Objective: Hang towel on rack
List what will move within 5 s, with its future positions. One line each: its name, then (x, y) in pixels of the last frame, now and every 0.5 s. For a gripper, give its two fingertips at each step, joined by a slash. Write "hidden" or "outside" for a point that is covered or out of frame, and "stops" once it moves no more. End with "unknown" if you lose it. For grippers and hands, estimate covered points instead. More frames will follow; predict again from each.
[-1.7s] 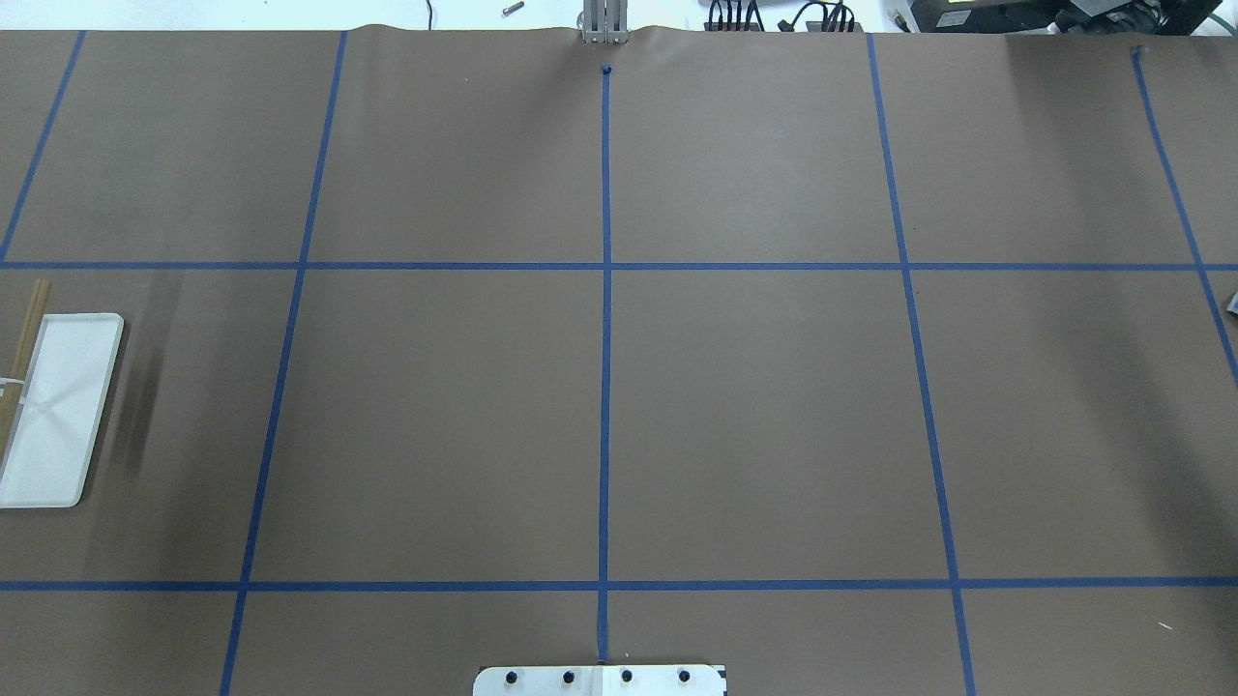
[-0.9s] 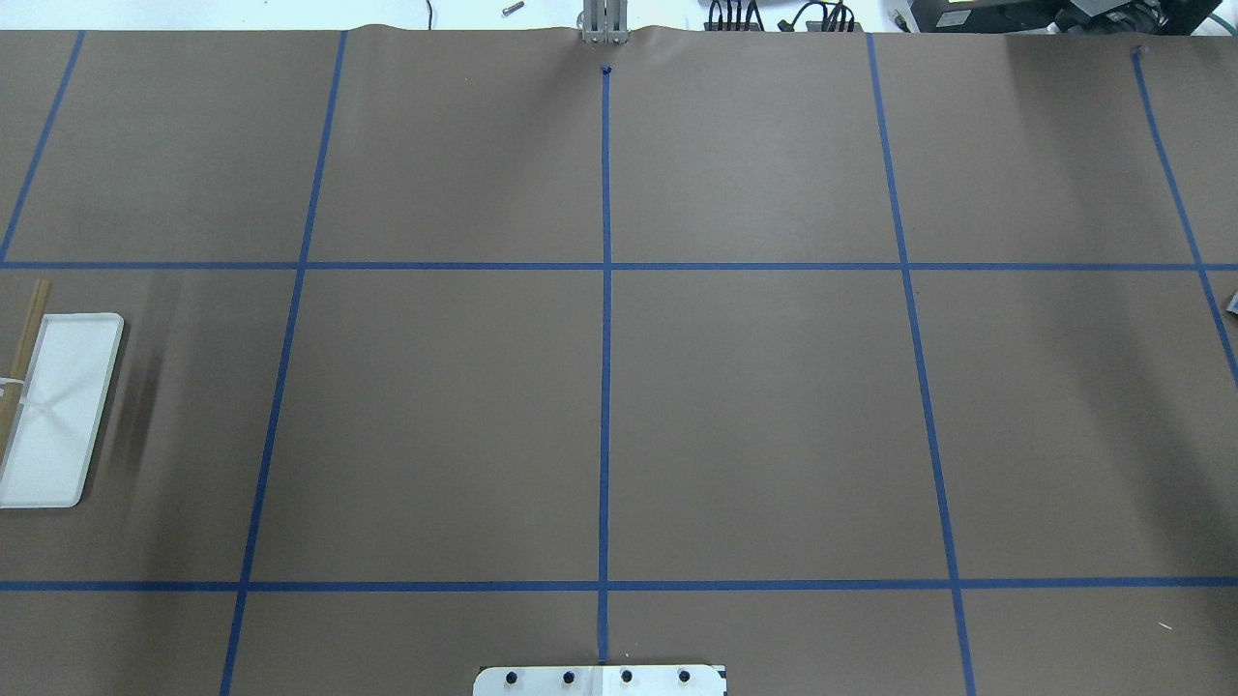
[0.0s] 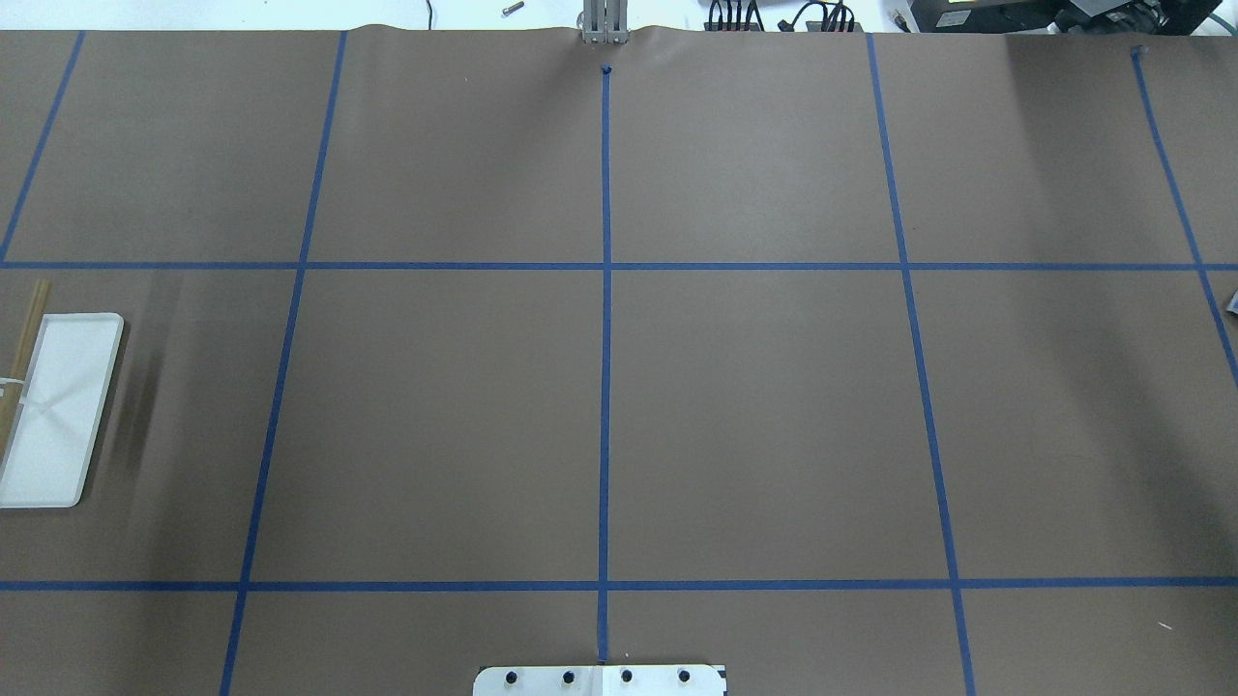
blue towel: (1234, 304) (1234, 304) (1234, 304) (1234, 304) (1234, 304) (1234, 301) (1233, 246) (1231, 184) (1145, 177) (943, 231) (742, 285)
robot's left gripper: outside outside outside outside outside outside outside outside outside outside/(4, 137) (108, 139)/(159, 104)
robot's right gripper: outside outside outside outside outside outside outside outside (1224, 104)/(1227, 103) (943, 172)/(946, 172) (730, 233)/(734, 233)

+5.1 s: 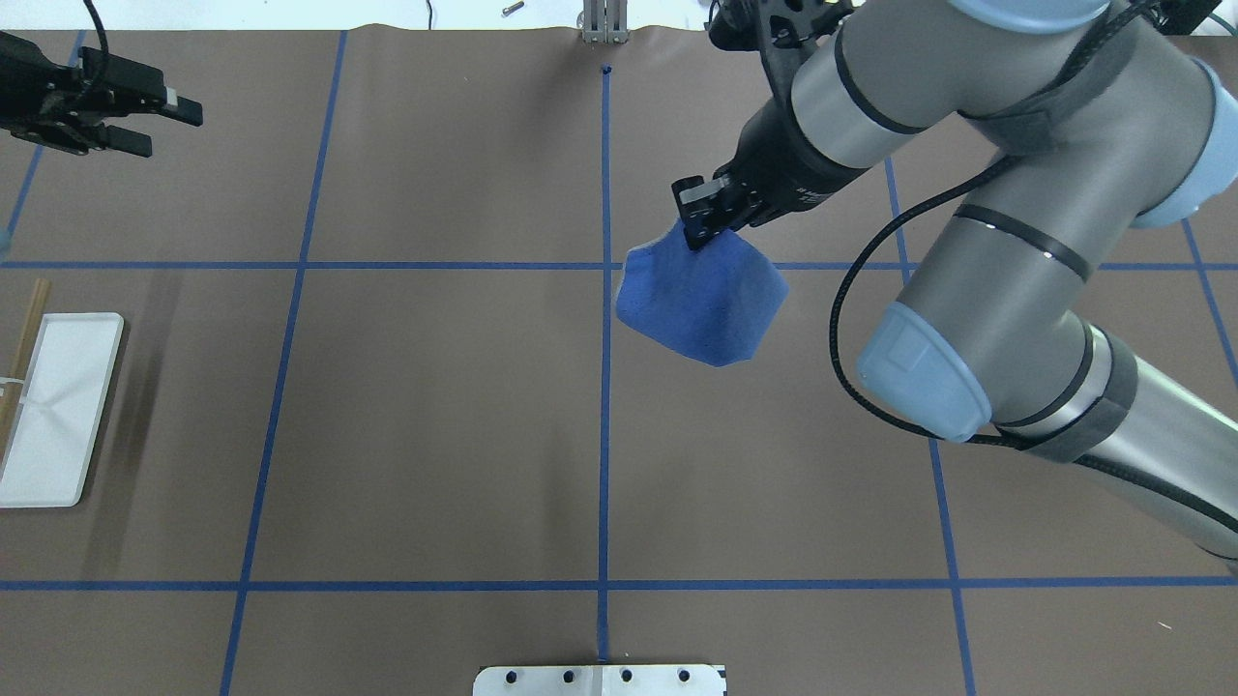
blue towel: (700, 296) (602, 282) (527, 269) (463, 256) (441, 246) (444, 239) (446, 232) (448, 238) (369, 234) (246, 268) (74, 294)
robot's left gripper: (147, 146)/(196, 116) (259, 157)/(298, 109) (331, 199)/(360, 150) (355, 209)/(377, 155) (357, 215)/(378, 159) (366, 222)/(379, 177) (384, 215)/(389, 198) (385, 202)/(385, 201) (323, 152)/(323, 152) (160, 186)/(160, 186) outside
robot's right gripper: (696, 238)/(700, 237) (591, 228)/(595, 227) (513, 201)/(516, 200) (457, 196)/(461, 196) (441, 185)/(444, 186) (442, 167)/(446, 168) (445, 166)/(449, 167) (460, 170)/(466, 172) (540, 96)/(602, 124) (735, 72)/(791, 101) (905, 91)/(959, 113)

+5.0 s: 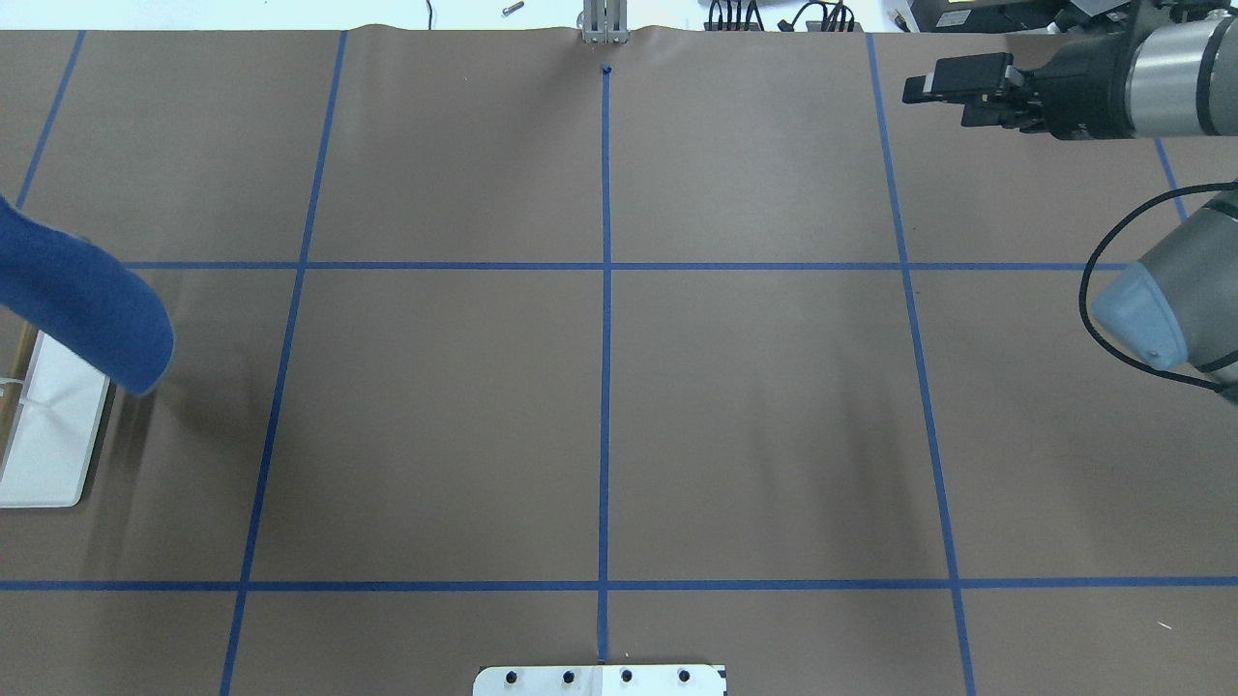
blue towel: (74, 294) (46, 361) (40, 386) (36, 403) stops
robot's right gripper: (905, 91)/(959, 113) (961, 98)/(1017, 116) (979, 90)/(1036, 109) (984, 84)/(1042, 104) (986, 84)/(1044, 104) (992, 81)/(1052, 101) (1042, 75)/(1108, 89) (1161, 144)/(1236, 130) outside outside outside

